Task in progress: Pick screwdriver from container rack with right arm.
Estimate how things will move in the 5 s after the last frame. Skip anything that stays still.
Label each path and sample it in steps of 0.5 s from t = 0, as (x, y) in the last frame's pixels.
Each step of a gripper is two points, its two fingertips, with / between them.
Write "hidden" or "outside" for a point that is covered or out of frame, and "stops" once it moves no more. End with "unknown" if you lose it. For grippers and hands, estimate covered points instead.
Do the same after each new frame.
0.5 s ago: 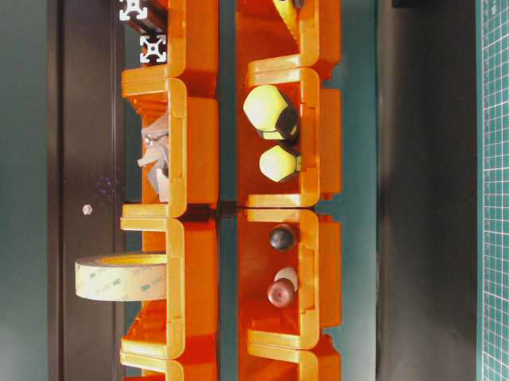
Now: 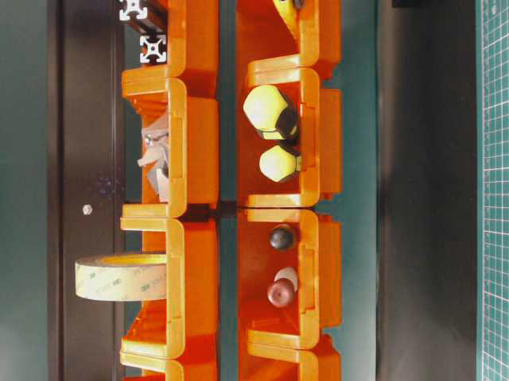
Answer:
large yellow and black screwdriver: (272, 114) (272, 114) (272, 114) (272, 114) (272, 114) (270, 114) (266, 114) (251, 101) (232, 69) (215, 30) hidden
black robot gripper: outside outside (142, 65)/(223, 0) (172, 86)/(255, 37) (210, 112)/(295, 83) (236, 128)/(312, 113) (242, 127)/(297, 118) (230, 113)/(278, 106) outside outside outside

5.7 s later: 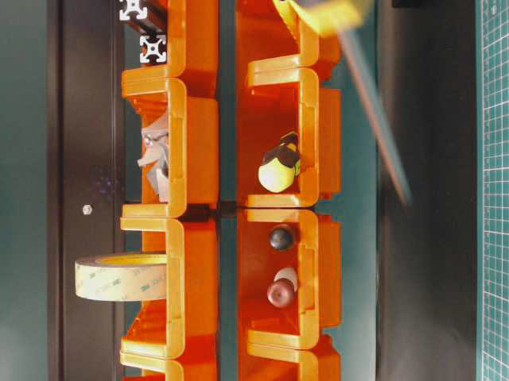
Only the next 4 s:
large yellow and black screwdriver: (350, 41) (431, 136) (476, 142) (497, 195) hidden hidden (506, 233) stops
black robot gripper: outside (391, 160)/(475, 123) (438, 156)/(502, 117) (482, 139)/(507, 93) (507, 110)/(507, 54) (421, 69)/(451, 20) (329, 36)/(390, 0) outside outside

